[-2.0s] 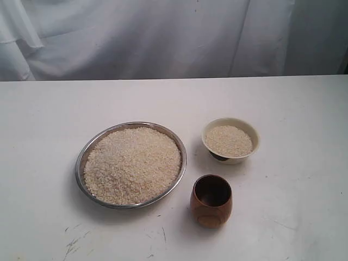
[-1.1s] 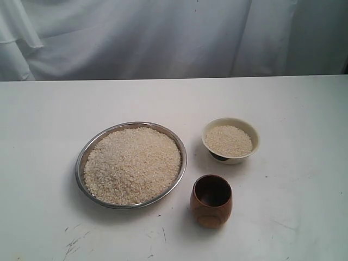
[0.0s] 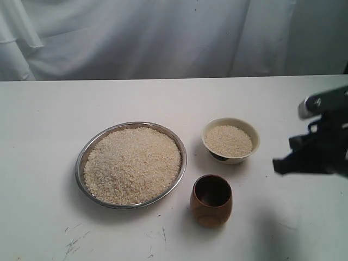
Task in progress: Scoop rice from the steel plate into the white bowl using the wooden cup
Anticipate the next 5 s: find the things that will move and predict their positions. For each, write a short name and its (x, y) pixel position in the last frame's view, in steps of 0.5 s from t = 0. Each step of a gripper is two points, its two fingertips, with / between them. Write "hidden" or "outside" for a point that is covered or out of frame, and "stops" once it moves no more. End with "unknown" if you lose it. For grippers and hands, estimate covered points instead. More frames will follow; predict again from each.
wooden cup: (211, 201) (202, 202) (190, 205) (193, 202) (197, 198) (202, 189) (216, 158) (181, 145) (170, 139) (160, 143) (147, 151)
robot's right gripper: (295, 142)/(295, 142) (228, 201)/(255, 184) (206, 239)/(228, 207) (188, 224)/(213, 196) (180, 213)/(204, 187) (204, 207)/(230, 182) (211, 176)/(225, 143) (188, 159)/(181, 124) (184, 149)/(172, 116) (171, 159)/(160, 127) (148, 166)/(140, 130)

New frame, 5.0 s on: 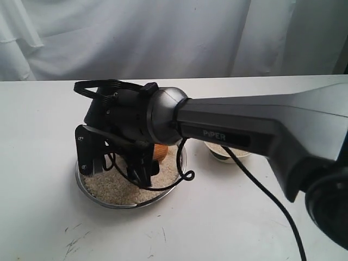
wooden cup: (147, 151) (147, 150) (148, 150) (148, 149) (146, 148) (145, 145) (147, 144) (148, 143) (151, 143) (157, 134) (163, 121)
robot's right gripper: (148, 166)/(140, 130) (128, 165)/(129, 121) (151, 113)/(170, 80) (173, 150)/(158, 117) (166, 153)/(147, 122) (157, 164)/(140, 133) (155, 165)/(146, 132) (153, 165)/(154, 135) (153, 164)/(155, 137) (160, 146)/(160, 115) (181, 126)/(162, 99)

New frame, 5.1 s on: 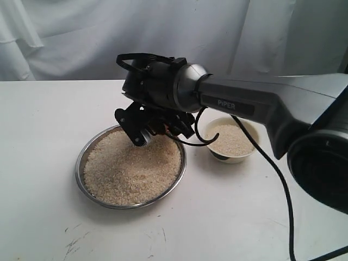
wooden cup: (165, 119) (149, 136) (133, 153) (127, 159) (138, 141) (189, 111) (245, 99) (248, 96) (251, 94) (251, 93) (252, 97)
robot's right gripper: (182, 122)/(161, 96) (168, 130)/(143, 108) (147, 155)/(120, 133) (143, 172)/(123, 143) (144, 166)/(137, 132) (199, 127)/(201, 97) (268, 116)/(258, 85) (269, 109)/(246, 83) (269, 95)/(242, 72) (266, 92)/(238, 69) (266, 98)/(240, 73)

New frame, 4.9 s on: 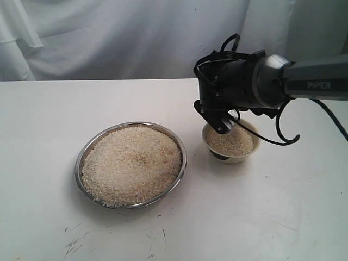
wooden cup: (251, 93) (258, 113) (218, 115) (179, 127) (155, 152) (130, 171) (111, 171) (116, 136) (140, 109) (187, 99) (235, 89)
steel plate of rice: (131, 165) (131, 165) (131, 165) (131, 165) (131, 165) (116, 172) (113, 173) stops
robot's right gripper: (265, 94)/(239, 70) (271, 124)/(252, 94) (208, 136)/(210, 101) (197, 133)/(177, 105) (171, 160)/(140, 143) (139, 184)/(114, 157) (115, 178)/(107, 141) (115, 164)/(124, 130) (153, 136)/(163, 107) (253, 121)/(248, 88) (248, 106)/(243, 72)

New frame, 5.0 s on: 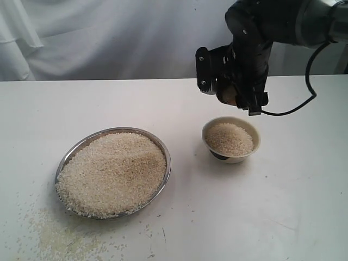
wooden cup: (235, 89) (273, 77) (274, 67) (262, 81) (249, 77) (240, 70) (227, 81) (156, 93) (129, 101) (102, 108) (90, 125)
robot's right gripper: (248, 106)/(243, 72) (284, 95)/(271, 62) (288, 81)/(266, 51) (282, 85)/(250, 68) (266, 81)/(232, 66) (256, 68)/(221, 56) (257, 82)/(224, 67) (168, 96)/(136, 77) (150, 112)/(116, 101) (127, 106)/(92, 98) (104, 127)/(69, 119)

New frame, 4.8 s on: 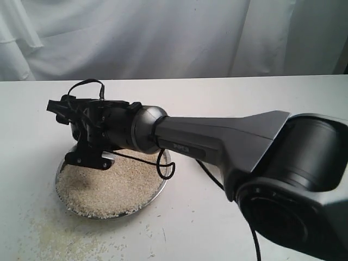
wooden cup: (90, 117) (91, 137) (92, 156) (92, 165) (101, 170) (128, 153) (179, 122) (229, 91) (247, 91) (253, 84) (249, 80)
robot's right gripper: (107, 115)/(71, 106) (107, 133)/(71, 124) (122, 153)/(89, 140) (125, 169)/(91, 154) (121, 180)/(90, 160) (136, 165)/(114, 137) (176, 137)/(162, 107) (248, 105)/(232, 77) (277, 103)/(253, 80) (271, 83)/(242, 65) (277, 80)/(244, 67)

